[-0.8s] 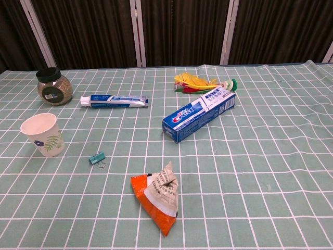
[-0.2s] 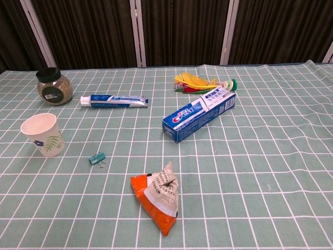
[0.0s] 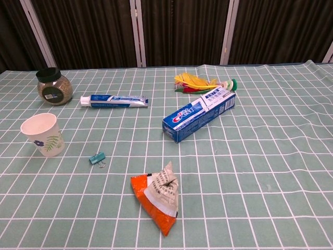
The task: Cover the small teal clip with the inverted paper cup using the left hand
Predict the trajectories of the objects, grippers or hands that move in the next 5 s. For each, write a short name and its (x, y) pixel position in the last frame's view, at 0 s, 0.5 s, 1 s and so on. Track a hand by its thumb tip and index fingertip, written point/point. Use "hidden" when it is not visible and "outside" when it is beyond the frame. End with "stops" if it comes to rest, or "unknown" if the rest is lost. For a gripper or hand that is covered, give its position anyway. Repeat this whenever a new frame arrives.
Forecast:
white floral paper cup: (44, 135) (44, 135) (44, 134) (44, 131) (43, 124) (42, 137) (45, 135) (42, 142) (40, 144) (31, 139) (63, 115)
left robot hand: outside (22, 141)/(80, 111) (26, 141)/(64, 119) (32, 140)/(50, 123) (38, 135)/(46, 114) (33, 146)/(53, 113) (24, 144)/(61, 98) (34, 160)/(76, 117) (35, 161)/(65, 131) (33, 152)/(49, 129) (64, 121)/(69, 97)

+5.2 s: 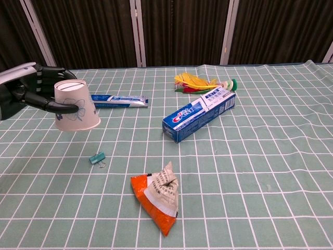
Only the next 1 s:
white floral paper cup: (76, 106) (97, 134) (99, 145)
left robot hand: (76, 109)/(78, 84) (98, 137)/(100, 112) (96, 148)/(108, 122)

